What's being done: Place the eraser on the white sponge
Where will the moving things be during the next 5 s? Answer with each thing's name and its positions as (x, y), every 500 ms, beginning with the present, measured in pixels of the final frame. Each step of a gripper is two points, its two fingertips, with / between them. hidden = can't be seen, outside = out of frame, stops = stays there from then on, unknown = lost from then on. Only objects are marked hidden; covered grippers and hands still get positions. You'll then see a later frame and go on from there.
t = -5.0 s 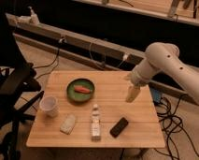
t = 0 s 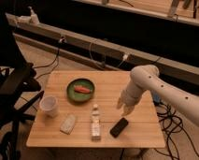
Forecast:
black eraser: (119, 128) (119, 128) (117, 127) (114, 126) (111, 125) (108, 124) (105, 123) (102, 122) (99, 121) (96, 120) (93, 119)
plastic bottle with white label: (96, 123) (96, 123) (95, 123) (95, 123) (94, 123) (94, 123) (93, 123) (93, 123) (92, 123) stops
robot's right gripper: (125, 117)/(117, 106) (128, 124)/(117, 108) (127, 129)/(112, 113) (128, 135)/(114, 118) (123, 131)/(114, 121) (122, 127)/(118, 122) (121, 125)/(117, 119) (115, 124)/(110, 118) (109, 121)/(104, 116) (104, 120)/(99, 115) (101, 120)/(96, 115)

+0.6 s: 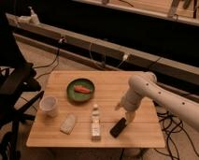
black eraser: (119, 128) (116, 127) (113, 126) (110, 125) (107, 124) (104, 123) (101, 122) (99, 121) (96, 120) (93, 119) (90, 119)
plastic bottle with white label: (96, 123) (95, 123) (95, 123) (94, 123) (94, 123) (93, 123) (93, 123) stops
robot's right gripper: (128, 125)/(115, 108) (126, 130)/(112, 114) (128, 135)/(116, 119) (123, 132)/(115, 122) (121, 125)/(116, 120) (121, 125)/(117, 120) (111, 123)/(106, 118) (110, 120)/(105, 115) (101, 120)/(96, 116) (102, 119)/(97, 114) (96, 119)/(91, 115)

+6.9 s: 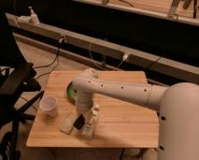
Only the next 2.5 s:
black eraser: (80, 121) (78, 123) (75, 122) (71, 120) (68, 120) (67, 122)
robot's right gripper: (86, 121)/(81, 117) (83, 123)/(78, 119) (79, 120)/(78, 120) (75, 118)/(73, 117) (76, 123)/(66, 115) (78, 127)/(62, 115)

